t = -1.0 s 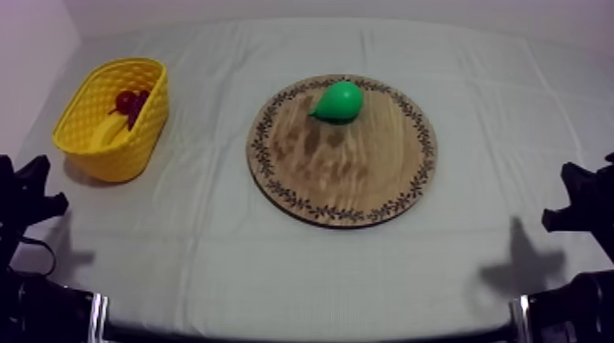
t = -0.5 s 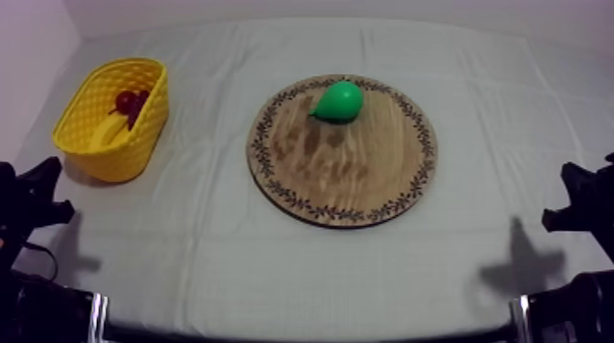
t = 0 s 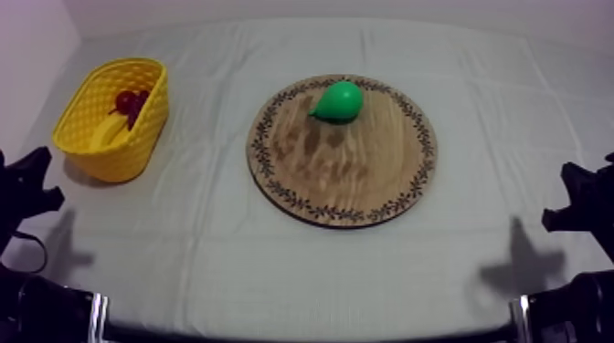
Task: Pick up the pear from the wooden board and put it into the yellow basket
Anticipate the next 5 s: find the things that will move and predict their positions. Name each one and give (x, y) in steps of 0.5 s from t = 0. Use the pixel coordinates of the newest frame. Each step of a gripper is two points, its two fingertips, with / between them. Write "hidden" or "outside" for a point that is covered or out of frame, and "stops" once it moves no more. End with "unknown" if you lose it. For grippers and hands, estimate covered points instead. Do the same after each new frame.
robot's left gripper: (51, 158)/(51, 158) (30, 112)/(30, 112) (28, 45)/(28, 45) outside outside outside outside outside/(313, 14) (286, 20)/(323, 60) (312, 61)/(344, 97) (324, 77)/(355, 111)

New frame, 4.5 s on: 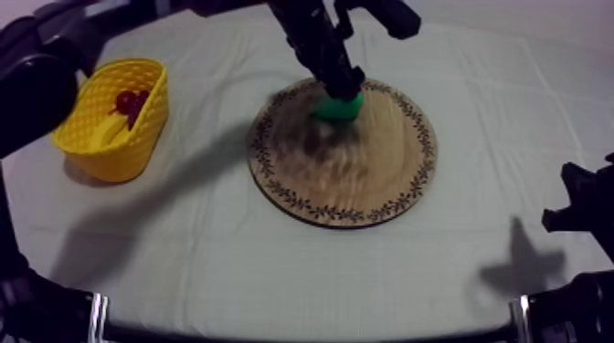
green pear: (339, 102) (334, 93) (330, 84) (325, 76) (249, 84) (174, 93) (98, 102) (107, 108) (112, 125) (114, 140) (113, 141)
robot's left gripper: (312, 61)/(344, 97) (324, 77)/(355, 111) (324, 92)/(350, 120) (312, 67)/(336, 90) (215, 19)/(248, 29) (93, 42)/(127, 42) (90, 104)/(122, 104) (77, 86)/(129, 80) (59, 51)/(73, 48) (29, 65)/(29, 65) (55, 151)/(55, 151)

